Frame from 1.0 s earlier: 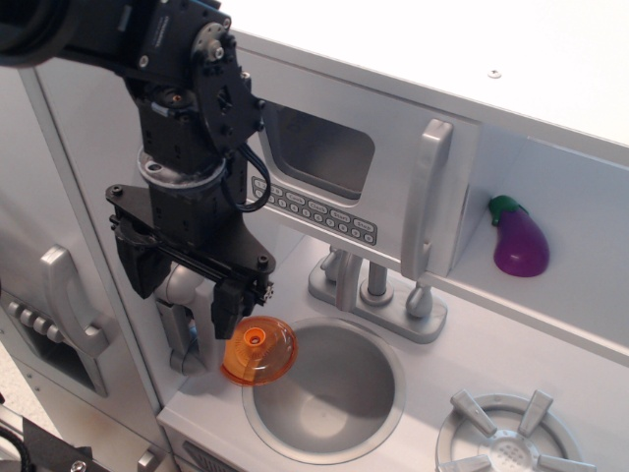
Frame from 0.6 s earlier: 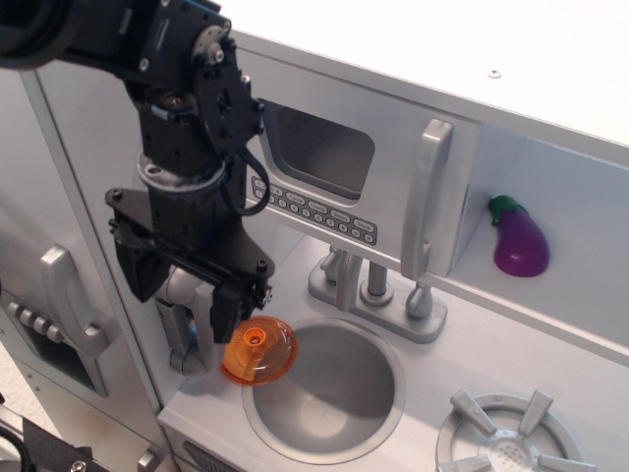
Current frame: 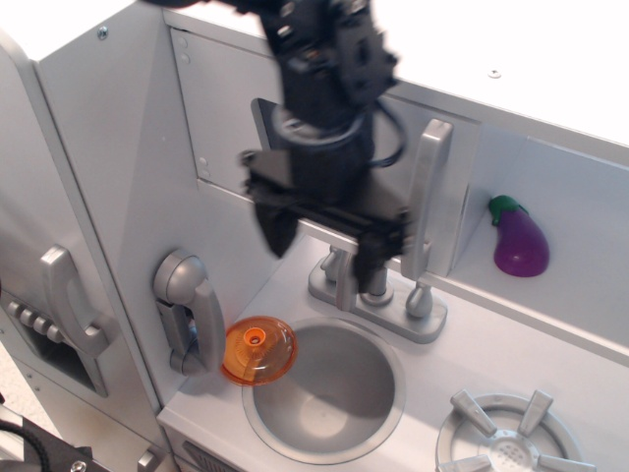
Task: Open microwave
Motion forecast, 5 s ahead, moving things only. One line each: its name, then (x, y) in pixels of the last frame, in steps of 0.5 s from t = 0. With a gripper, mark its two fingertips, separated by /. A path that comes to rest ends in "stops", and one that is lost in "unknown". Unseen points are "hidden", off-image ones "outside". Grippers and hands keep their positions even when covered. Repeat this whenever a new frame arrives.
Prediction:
white microwave door with gray handle: (322, 153) (322, 153) (322, 153) (322, 154) (318, 157) (299, 182) (296, 185) (296, 185) (296, 185) (231, 211) (166, 238)
black two-finger gripper: (279, 257)/(365, 292) (346, 232)/(433, 269) (365, 195)/(454, 225) (384, 200)/(449, 221) (392, 210)/(422, 221) (319, 266)/(361, 286) (299, 310)/(397, 366) (440, 312)/(549, 368) (453, 210)/(557, 245) (330, 244)/(421, 287) (206, 277)/(284, 328)

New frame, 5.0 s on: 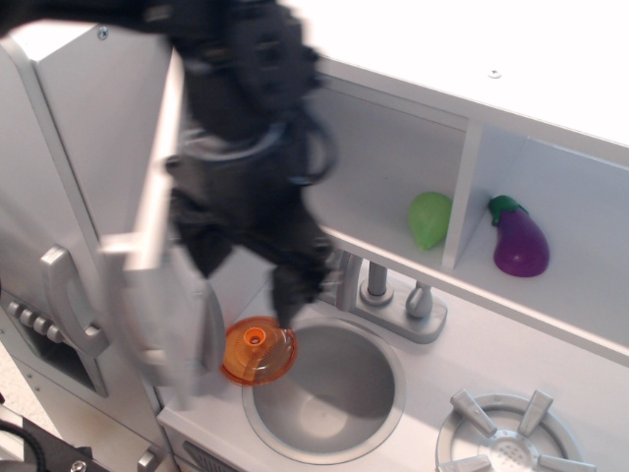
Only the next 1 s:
white microwave door with gray handle: (166, 238) (140, 236) (114, 235)
black two-finger gripper: (206, 277)/(284, 328) (192, 267)/(272, 318) (177, 257)/(259, 308)

